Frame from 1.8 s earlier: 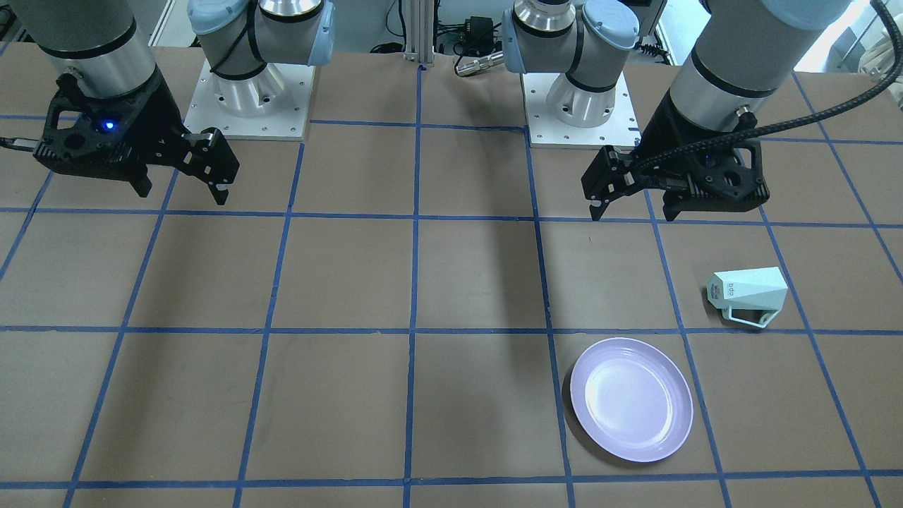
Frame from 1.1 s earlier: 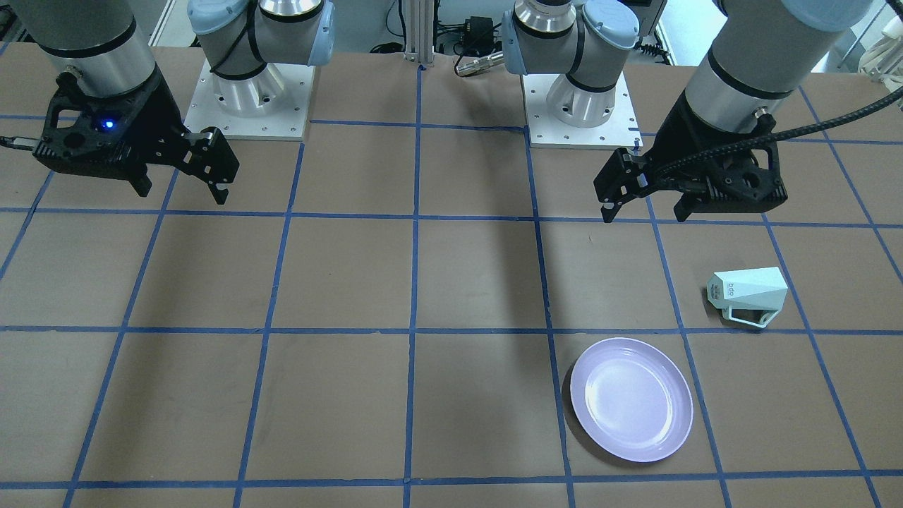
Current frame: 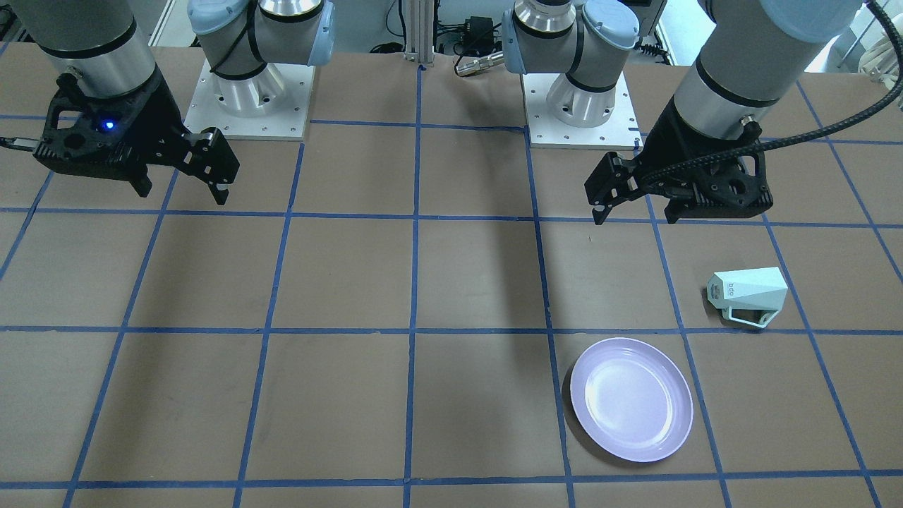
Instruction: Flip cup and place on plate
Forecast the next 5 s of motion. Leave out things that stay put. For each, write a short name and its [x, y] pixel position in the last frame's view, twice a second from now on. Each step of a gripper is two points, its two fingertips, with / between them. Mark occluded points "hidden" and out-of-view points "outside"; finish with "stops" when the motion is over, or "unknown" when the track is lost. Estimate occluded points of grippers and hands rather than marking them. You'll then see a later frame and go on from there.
robot's left gripper: [664, 219]/[598, 220] [669, 219]/[604, 219] [697, 221]/[631, 221] [754, 218]/[689, 214] [806, 211]/[743, 207] [848, 207]/[791, 205] [884, 211]/[832, 209] [899, 239]/[854, 233] outside/[868, 250] [875, 273]/[850, 261] [839, 288]/[825, 274]

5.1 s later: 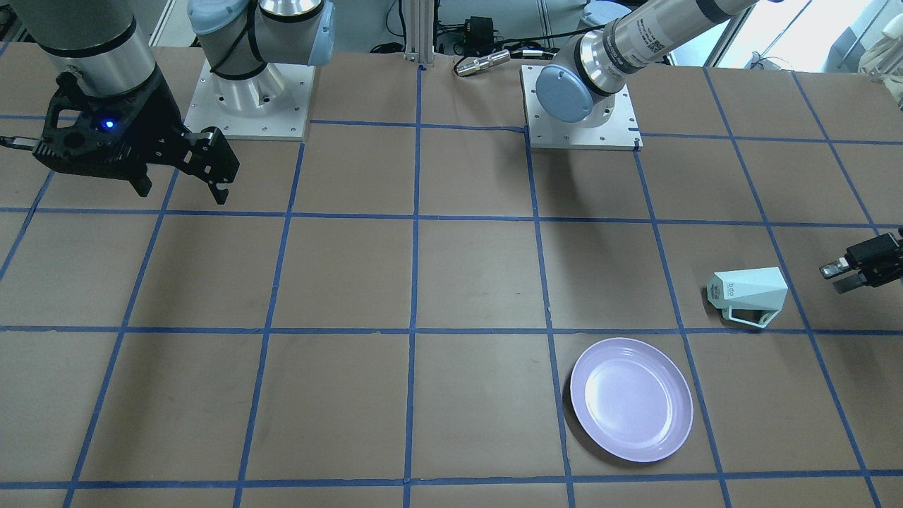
robot's left gripper: [835, 288]/[823, 275] [814, 290]/[809, 275] [794, 287]/[795, 270] [782, 287]/[784, 266] [769, 287]/[775, 265] [762, 289]/[769, 266] [754, 292]/[762, 269] [748, 294]/[755, 269] [746, 294]/[753, 271] [742, 291]/[745, 277] [743, 287]/[744, 283]

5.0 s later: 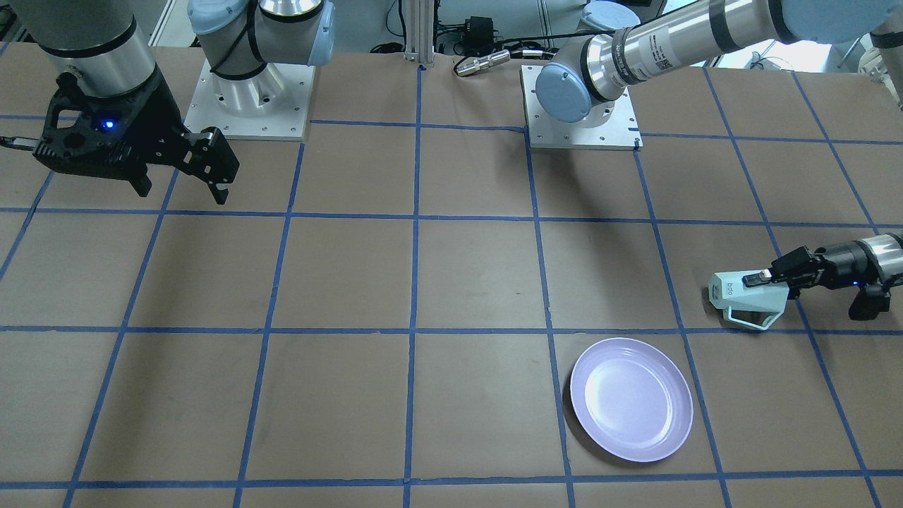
mint green faceted cup: [749, 295] [756, 297] [759, 296] [761, 295] [763, 293] [762, 285] [744, 290] [721, 299] [699, 314] [679, 348] [666, 371]
robot's left gripper: [743, 287]/[743, 283] [747, 286]/[748, 283] [747, 286]/[748, 284] [748, 286]/[749, 283] [752, 282]/[753, 279] [747, 275]/[748, 273] [742, 273]/[741, 271] [709, 283]/[707, 283] [669, 313]/[665, 314] [643, 348]/[638, 348] [641, 361]/[635, 361]

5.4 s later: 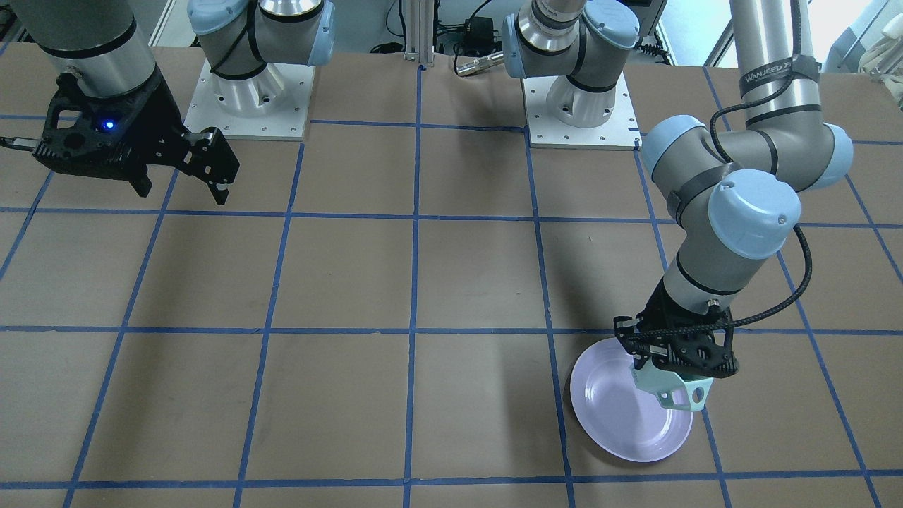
mint green faceted cup: [667, 375] [657, 381] [647, 387] [639, 391] [638, 390] [638, 387] [638, 385] [639, 384] stops
robot's left gripper: [644, 366]/[638, 365] [639, 379]/[633, 378] [620, 383]/[614, 382] [617, 382]/[611, 381] [616, 382]/[611, 381] [615, 381]/[610, 380] [633, 382]/[595, 374] [650, 377]/[593, 366] [669, 356]/[606, 345] [680, 302]/[613, 295] [674, 245]/[605, 241]

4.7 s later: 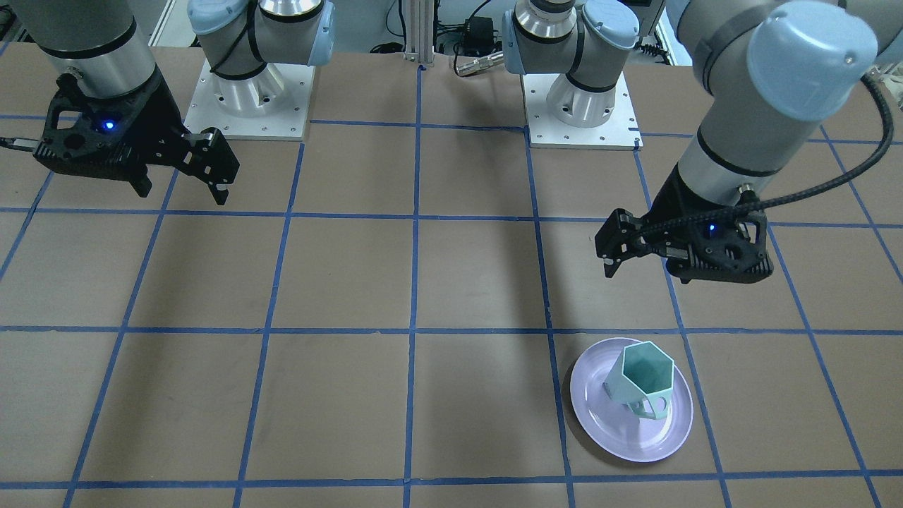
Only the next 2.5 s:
robot's left gripper: [678, 279]/[610, 273] [674, 229]/[605, 225] [648, 205]/[577, 202] [642, 203]/[573, 199] [648, 206]/[579, 201] [651, 207]/[582, 202]

